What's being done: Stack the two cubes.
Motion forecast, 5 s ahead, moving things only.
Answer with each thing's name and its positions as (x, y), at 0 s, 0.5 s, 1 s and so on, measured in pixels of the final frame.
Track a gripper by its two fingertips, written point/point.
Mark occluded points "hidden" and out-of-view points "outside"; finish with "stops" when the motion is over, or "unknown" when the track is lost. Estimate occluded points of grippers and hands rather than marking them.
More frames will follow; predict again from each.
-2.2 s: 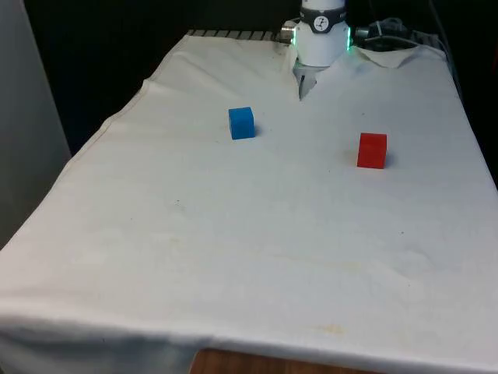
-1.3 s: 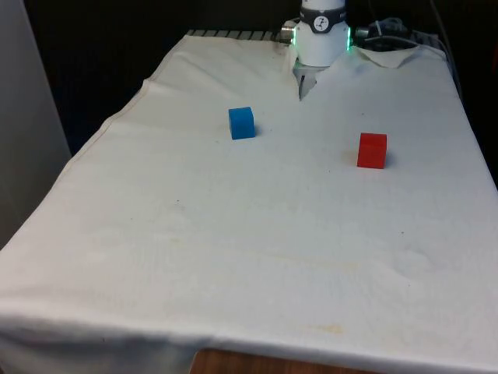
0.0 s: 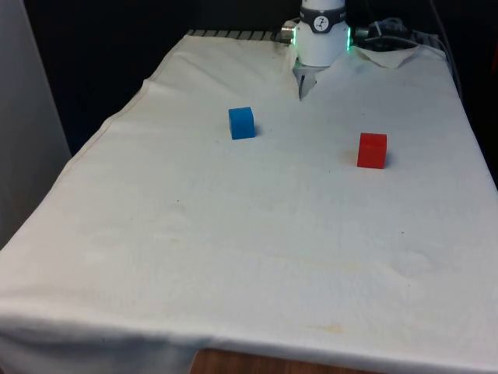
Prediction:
black two-finger gripper: outside (243, 11)/(292, 9) (235, 26)/(284, 24) (228, 42)/(276, 39) (219, 63)/(266, 60) (211, 81)/(258, 79) (208, 95)/(253, 94) (208, 104)/(252, 103) (208, 108)/(251, 107) (209, 107)/(251, 107) (210, 104)/(253, 105)

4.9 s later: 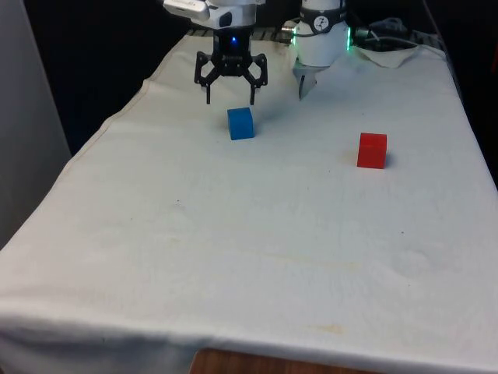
blue cube: (240, 124) (240, 124) (240, 124) (240, 124) (240, 124) (240, 124) (240, 124) (240, 124) (239, 122) (240, 111) (254, 105)
black two-finger gripper: (209, 104)/(252, 104) (215, 105)/(258, 106) (217, 110)/(261, 110) (217, 114)/(260, 114) (215, 116)/(259, 116) (217, 118)/(260, 117) (221, 122)/(258, 121) (226, 126)/(254, 125) (226, 124)/(253, 122) (226, 113)/(254, 111) (239, 108)/(268, 106)

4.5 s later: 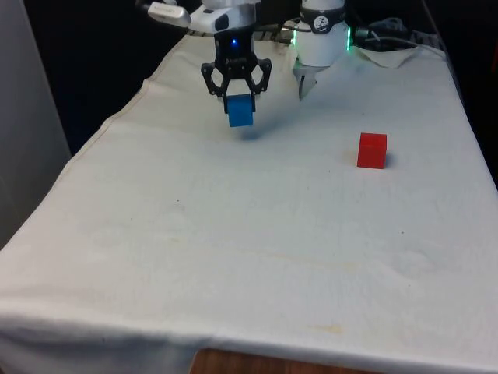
blue cube: (240, 111) (254, 105) (267, 100) (281, 95) (294, 91) (310, 90) (327, 91) (344, 92) (358, 99) (372, 105) (380, 113)
black two-finger gripper: (226, 113)/(254, 111) (239, 108)/(268, 106) (253, 104)/(283, 101) (266, 99)/(297, 96) (279, 96)/(310, 92) (294, 94)/(326, 91) (312, 94)/(344, 91) (328, 96)/(361, 93) (342, 103)/(374, 99) (356, 109)/(388, 104) (364, 118)/(395, 112)

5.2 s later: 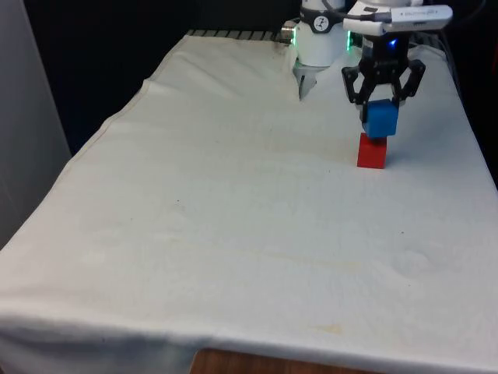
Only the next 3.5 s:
black two-finger gripper: (364, 122)/(395, 117) (363, 127)/(393, 122) (362, 130)/(392, 125) (360, 131)/(393, 126) (355, 130)/(398, 125) (351, 124)/(402, 119) (351, 113)/(403, 108) (351, 103)/(404, 98)

